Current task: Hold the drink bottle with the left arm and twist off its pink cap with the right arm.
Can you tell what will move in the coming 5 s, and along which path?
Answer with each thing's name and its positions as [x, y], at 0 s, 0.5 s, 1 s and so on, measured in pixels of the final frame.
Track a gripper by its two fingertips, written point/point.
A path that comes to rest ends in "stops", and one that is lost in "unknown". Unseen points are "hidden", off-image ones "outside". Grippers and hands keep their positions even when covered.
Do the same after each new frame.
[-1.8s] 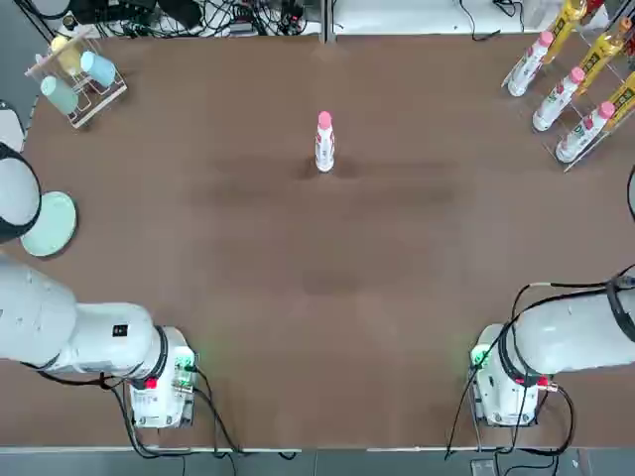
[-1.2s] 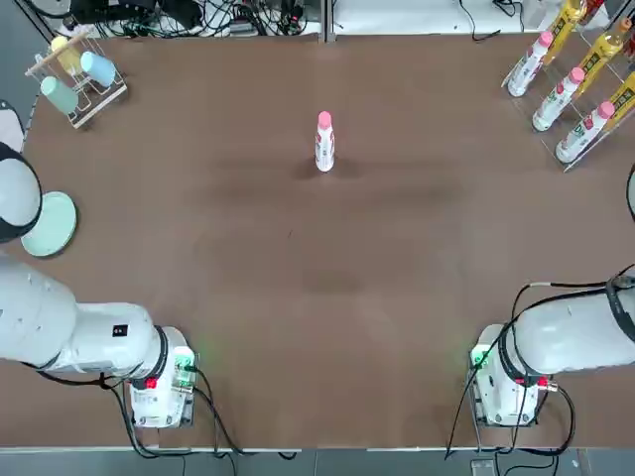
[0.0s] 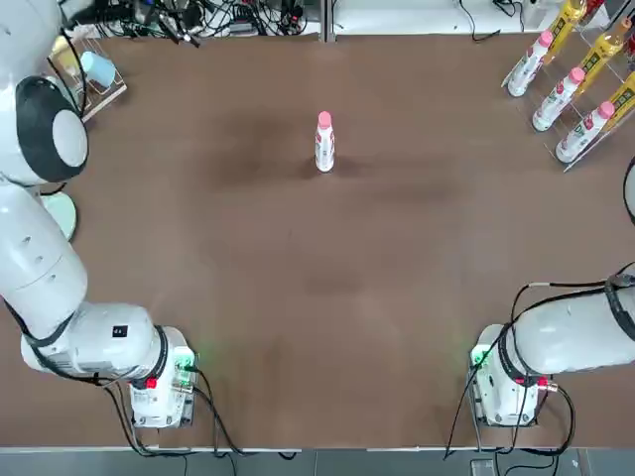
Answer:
left gripper: [198, 46]/[201, 10] [227, 66]/[234, 28] [229, 64]/[236, 28] [240, 71]/[247, 36] [252, 74]/[258, 36] [264, 82]/[268, 45] [274, 95]/[277, 59] [284, 116]/[287, 80] [290, 139]/[294, 104] [295, 153]/[299, 118] [302, 166]/[308, 131]
right gripper: outside outside [488, 10]/[520, 3] [460, 21]/[495, 16] [424, 30]/[459, 27] [399, 38]/[433, 37] [381, 45]/[415, 47] [363, 52]/[396, 58] [355, 62]/[388, 69] [347, 74]/[381, 80] [336, 78]/[369, 83]

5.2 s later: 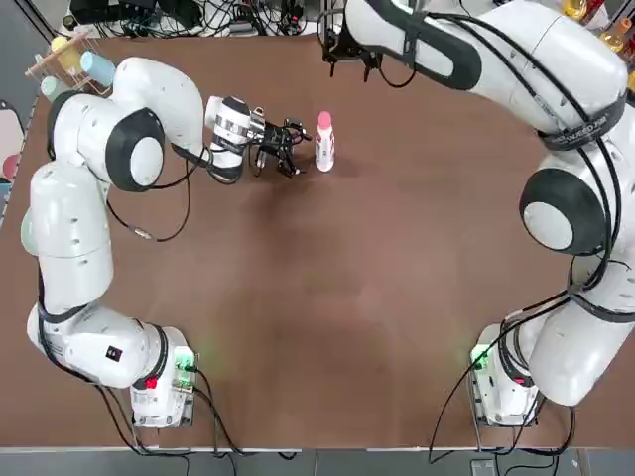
left gripper: [305, 173]/[312, 138] [309, 176]/[315, 141] [311, 177]/[316, 143] [312, 177]/[316, 142] [312, 173]/[317, 139] [315, 166]/[319, 132] [319, 168]/[323, 135] [321, 169]/[324, 137] [325, 164]/[327, 136] [327, 166]/[330, 137] [327, 171]/[330, 138]
right gripper: [331, 77]/[365, 82] [317, 100]/[349, 105] [315, 104]/[346, 108] [315, 107]/[345, 112] [314, 113]/[341, 118] stops

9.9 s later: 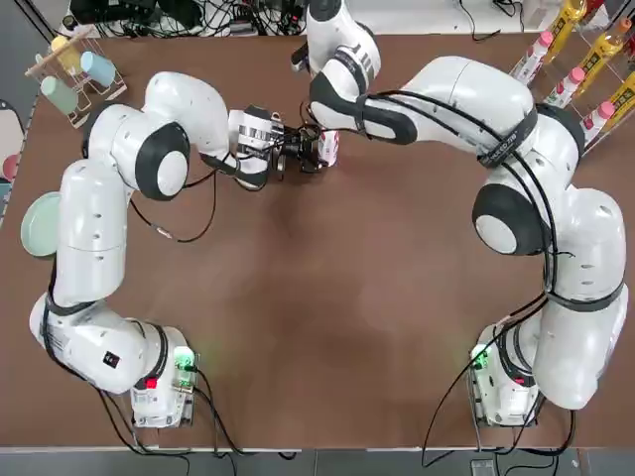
right gripper: [322, 128]/[334, 118] [322, 129]/[333, 117] [323, 130]/[333, 117] [323, 130]/[332, 117] [323, 130]/[332, 117] [324, 129]/[333, 116] [325, 128]/[333, 115] [326, 129]/[331, 115] [326, 129]/[330, 114] [328, 123]/[332, 108] [331, 114]/[335, 99]

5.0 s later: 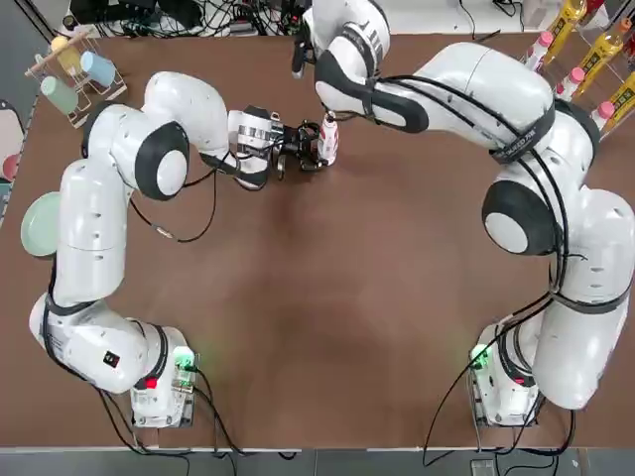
pink bottle cap: hidden [391, 91] [380, 132] [377, 142] stops
left gripper: [329, 163]/[331, 141] [329, 163]/[331, 141] [328, 164]/[331, 138] [325, 171]/[329, 134] [323, 172]/[327, 132] [315, 164]/[319, 129] [304, 147]/[308, 112] [273, 139]/[283, 106] [241, 123]/[260, 96] [206, 87]/[227, 64] [171, 51]/[195, 33]
right gripper: [331, 114]/[335, 99] [378, 101]/[385, 87] [378, 136]/[384, 123] [377, 145]/[383, 125] [401, 100]/[411, 75] [470, 36]/[482, 14] outside outside outside outside outside

